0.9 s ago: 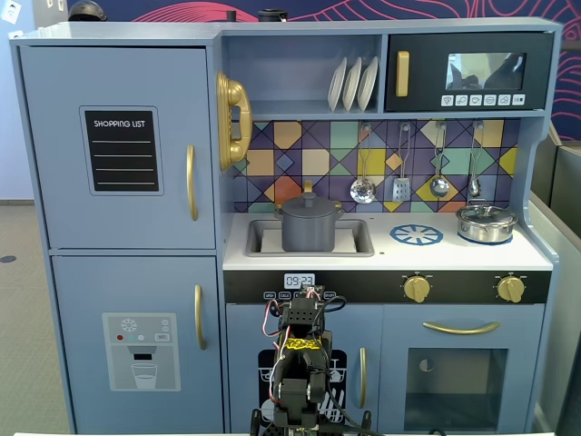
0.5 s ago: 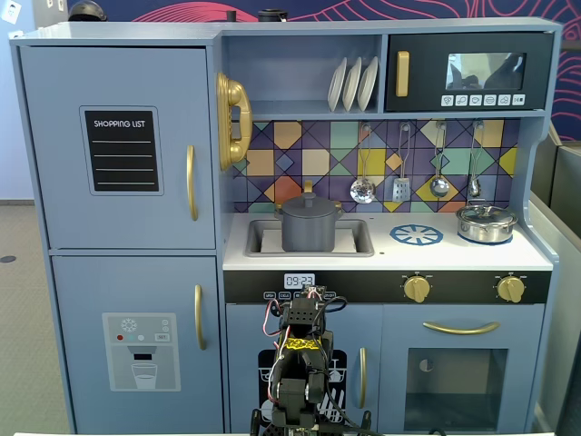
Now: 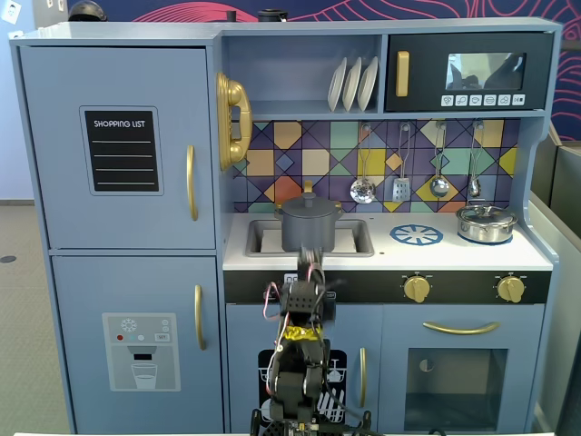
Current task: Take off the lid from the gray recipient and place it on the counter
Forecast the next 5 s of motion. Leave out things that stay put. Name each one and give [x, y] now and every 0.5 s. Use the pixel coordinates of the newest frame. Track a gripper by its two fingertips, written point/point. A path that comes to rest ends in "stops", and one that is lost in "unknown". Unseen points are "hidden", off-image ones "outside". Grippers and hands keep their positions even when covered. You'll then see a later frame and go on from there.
gray pot lid: [309, 206] [309, 206] [309, 206] [309, 206] [309, 206] [337, 191] [376, 205] [397, 227] [399, 240] [400, 245] [400, 245]
black robot gripper: [305, 282]/[313, 282] [302, 211]/[314, 211] [302, 203]/[325, 203] [303, 201]/[320, 201] [303, 199]/[315, 199] [327, 183]/[338, 185] [367, 197]/[377, 199] [389, 218]/[399, 220] [392, 231]/[403, 234] [370, 223]/[383, 226] [333, 224]/[346, 227]

